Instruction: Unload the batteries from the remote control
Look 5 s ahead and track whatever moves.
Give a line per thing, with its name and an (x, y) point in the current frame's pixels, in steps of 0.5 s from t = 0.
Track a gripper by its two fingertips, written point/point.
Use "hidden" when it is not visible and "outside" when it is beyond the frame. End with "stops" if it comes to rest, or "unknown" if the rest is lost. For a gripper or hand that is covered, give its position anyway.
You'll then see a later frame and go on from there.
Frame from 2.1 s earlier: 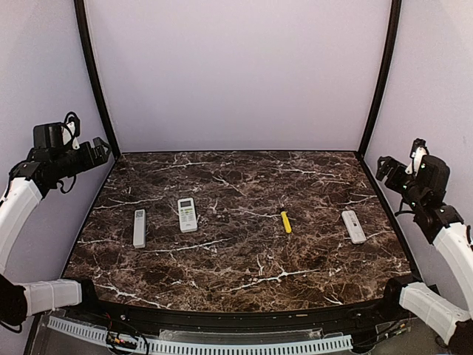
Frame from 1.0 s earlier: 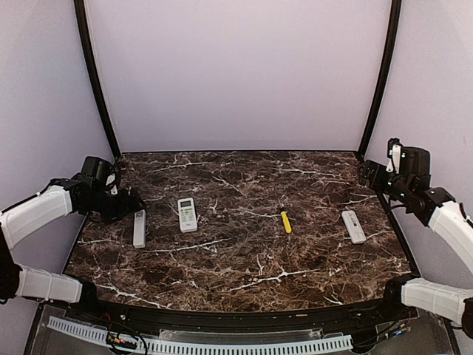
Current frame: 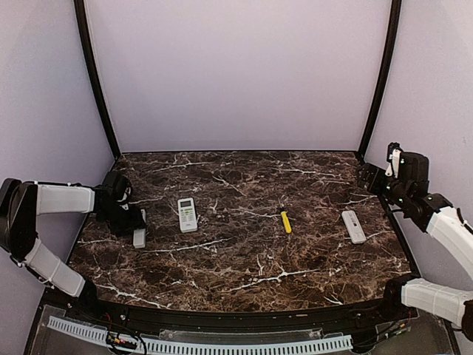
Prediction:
slim white remote with QR label: (140, 228) (140, 228) (140, 228) (139, 227) (137, 217) (159, 196) (201, 196) (205, 202) (207, 204) (207, 204) (218, 198)
white battery cover: (139, 239) (139, 239) (139, 239) (139, 238) (137, 228) (155, 210) (188, 210) (192, 216) (193, 218) (192, 218) (204, 210)
robot's left gripper: (130, 231)/(145, 225) (132, 230)/(144, 226) (134, 229)/(145, 226) (134, 229)/(144, 226) (131, 219)/(141, 216) (152, 175)/(161, 173) (198, 191)/(205, 197) (204, 201)/(210, 209) (204, 201)/(210, 210) (203, 201)/(210, 210) (200, 195)/(213, 213)
robot's right gripper: (357, 170)/(381, 179) (357, 170)/(381, 179) (357, 171)/(381, 180) (357, 171)/(381, 180) (359, 168)/(383, 177) (331, 155)/(351, 163) (272, 163)/(287, 171) (224, 179)/(235, 186) (209, 192)/(217, 198) (210, 194)/(214, 197) (214, 193)/(217, 195)

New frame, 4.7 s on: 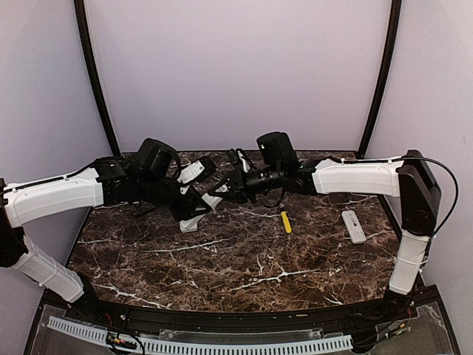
slim white remote with QR label: (206, 204) (228, 193) (232, 178) (235, 162) (237, 155) (237, 155) (237, 155) (238, 156) (240, 157) stops
white battery cover: (192, 218) (216, 202) (217, 186) (218, 170) (218, 162) (218, 162) (217, 163) (217, 164) (218, 164) (221, 162) (222, 162)
robot's left gripper: (203, 200)/(210, 209) (194, 187)/(212, 204) (195, 164)/(205, 158) (206, 165)/(211, 159) (211, 166)/(214, 163) (211, 163)/(213, 160) (211, 165)/(213, 163) (212, 165)/(212, 163) (212, 165)/(213, 164) (210, 169)/(211, 166) (210, 168)/(211, 165)
robot's right gripper: (211, 194)/(213, 196) (235, 182)/(238, 184) (260, 140)/(262, 141) (248, 146)/(249, 146) (247, 147)/(248, 147) (247, 147)/(249, 147) (249, 147)/(250, 148) (251, 146)/(252, 148) (253, 148)/(253, 150) (256, 147)/(257, 149) (256, 148)/(257, 150)

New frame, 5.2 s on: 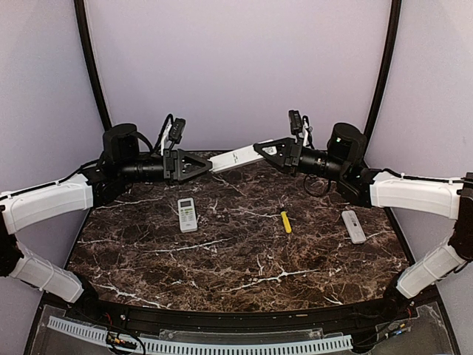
slim white remote with QR label: (242, 156) (242, 158) (242, 158) (243, 158) (244, 158) (248, 157) (254, 154) (256, 157) (257, 159) stops
white battery cover: (222, 162) (221, 163) (221, 163) (220, 163) (218, 161) (207, 154) (190, 149) hidden hidden hidden (146, 226)
robot's left gripper: (210, 168)/(211, 165) (212, 171)/(213, 169) (211, 169)/(212, 168) (211, 167)/(211, 166) (208, 164)/(208, 163) (202, 157)/(202, 157) (165, 159)/(165, 159) (145, 199)/(146, 199) (142, 211)/(143, 211) (143, 217)/(147, 218) (142, 218)/(156, 221)
robot's right gripper: (256, 148)/(257, 150) (256, 149)/(257, 151) (256, 150)/(257, 152) (257, 151)/(257, 153) (257, 150)/(258, 152) (259, 151)/(260, 153) (272, 143)/(273, 145) (271, 148)/(273, 150) (268, 152)/(270, 154) stops

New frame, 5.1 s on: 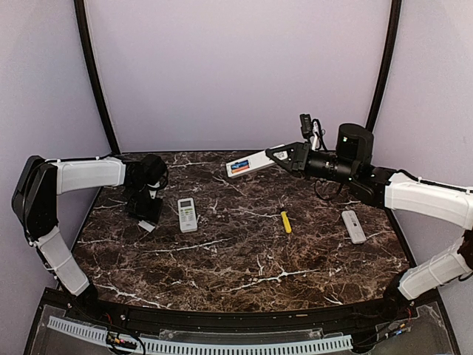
slim white remote with QR label: (256, 161) (257, 162) (251, 167) (229, 190) (226, 196) (223, 202) (223, 206) (220, 215) (225, 227) (230, 237) (229, 239)
robot's left gripper: (142, 218)/(157, 221) (143, 207)/(164, 210) (174, 156)/(188, 158) (213, 183)/(215, 189) (222, 196)/(223, 198) (225, 199)/(225, 200) (225, 202)/(225, 203) (218, 214)/(221, 212) (223, 227)/(227, 224) (228, 236)/(233, 233) (225, 238)/(232, 235)
robot's right gripper: (268, 153)/(270, 155) (269, 155)/(270, 157) (263, 154)/(265, 155) (232, 184)/(234, 184) (228, 187)/(230, 187) (229, 189)/(230, 189) (230, 181)/(238, 181) (257, 164)/(273, 166) (263, 168)/(282, 172) stops

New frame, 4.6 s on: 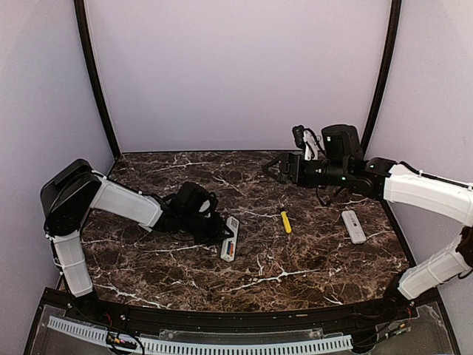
yellow-handled screwdriver: (285, 218) (285, 218) (285, 218) (285, 218) (285, 218) (285, 218) (285, 218) (285, 218) (285, 218) (279, 210) (269, 195)
robot's left gripper: (228, 237)/(232, 235) (224, 239)/(233, 235) (214, 240)/(231, 235) (212, 249)/(229, 243) (221, 257)/(237, 253) (206, 232)/(223, 226) (135, 164)/(151, 155) (121, 163)/(140, 158) stops
robot's right gripper: (263, 169)/(282, 174) (264, 170)/(283, 174) (264, 170)/(284, 174) (265, 169)/(285, 174) (267, 170)/(286, 175) (277, 182)/(296, 185) (282, 211)/(300, 211) (280, 216)/(293, 215) (281, 221)/(291, 220) (283, 224)/(290, 223) (285, 221)/(289, 221)

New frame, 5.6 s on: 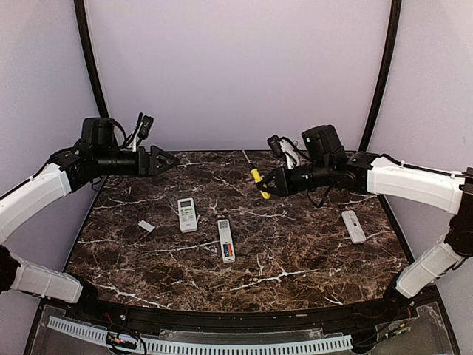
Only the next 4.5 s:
yellow-handled screwdriver: (256, 176) (231, 182) (227, 187) (222, 193) (222, 193) (222, 192) (222, 191) (222, 191) (220, 172) (216, 151)
robot's left gripper: (166, 164)/(178, 161) (195, 173)/(199, 173) (204, 173)/(206, 172) (207, 168)/(208, 167) (208, 169)/(208, 168) (208, 169)/(208, 169) (208, 170)/(208, 170) (208, 169)/(208, 169) (201, 154)/(201, 153) (192, 135)/(192, 135)
robot's right gripper: (258, 187)/(261, 186) (236, 197)/(237, 196) (231, 203)/(232, 203) (229, 206)/(230, 205) (229, 206)/(230, 205) (229, 206)/(230, 205) (229, 204)/(230, 203) (230, 202)/(231, 202) (240, 183)/(248, 180) (237, 157)/(244, 159)

